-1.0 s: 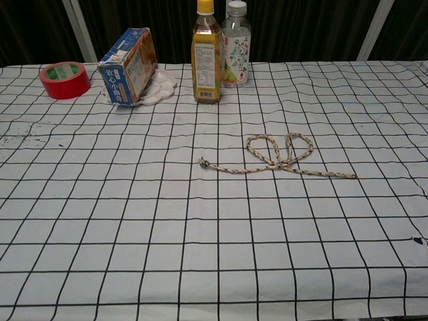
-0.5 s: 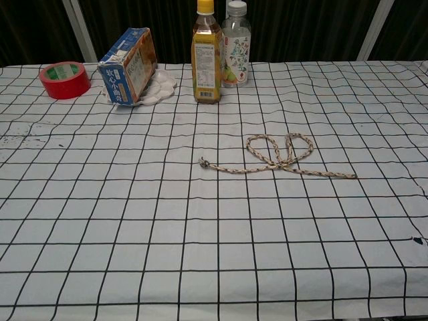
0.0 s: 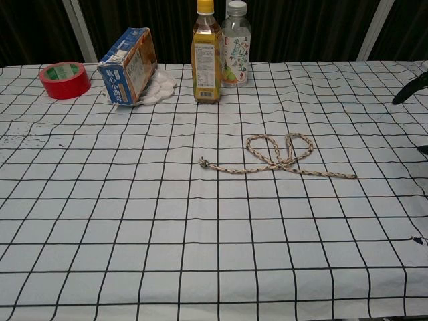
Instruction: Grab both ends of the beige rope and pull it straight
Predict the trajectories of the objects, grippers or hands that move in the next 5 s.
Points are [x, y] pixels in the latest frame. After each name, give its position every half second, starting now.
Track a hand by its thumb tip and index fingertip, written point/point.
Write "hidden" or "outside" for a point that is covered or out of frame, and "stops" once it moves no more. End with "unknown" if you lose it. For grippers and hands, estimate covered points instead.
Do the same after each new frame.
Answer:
left robot hand: outside outside outside outside outside outside [85, 133]/[107, 102] [160, 159]/[178, 133] [204, 167]/[216, 149] [219, 169]/[224, 160] [223, 172]/[224, 167]
right robot hand: [417, 148]/[393, 103] [350, 172]/[340, 153] [336, 176]/[332, 168] [335, 176]/[331, 171] [335, 173]/[332, 170] [337, 160]/[333, 158] [337, 145]/[333, 142] [332, 141]/[329, 138] stops

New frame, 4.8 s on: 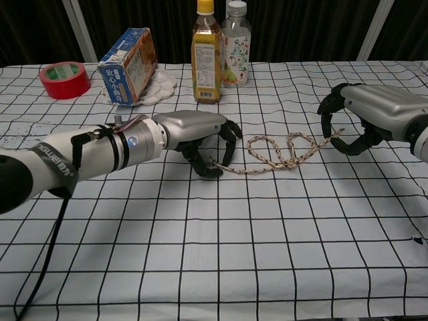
beige braided rope: [279, 154] [279, 154] [280, 154] [280, 153] [278, 150] [272, 145] [255, 142] [236, 140] [225, 146] [223, 152] [229, 158]
left robot hand: [222, 173]/[224, 167] [224, 172]/[225, 167] [226, 171]/[225, 168] [225, 170]/[225, 167] [219, 163]/[219, 160] [193, 148]/[192, 145] [134, 138]/[133, 135] [71, 133]/[70, 129] [40, 137]/[40, 133] [35, 145]/[35, 141] [37, 148]/[41, 143]
right robot hand: [331, 140]/[328, 138] [332, 140]/[329, 138] [333, 140]/[331, 138] [335, 140]/[332, 137] [339, 135]/[336, 132] [351, 122]/[347, 119] [373, 110]/[370, 106] [399, 109]/[396, 106] [420, 121]/[417, 118] [424, 137]/[421, 133] [417, 155]/[408, 143]

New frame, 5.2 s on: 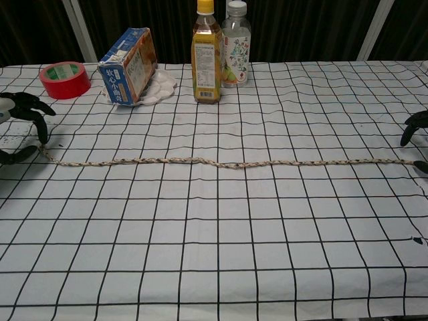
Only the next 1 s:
left robot hand: [37, 148]/[44, 143] [21, 141]/[39, 90] outside
right robot hand: [414, 163]/[402, 145] [426, 159]/[413, 95] outside

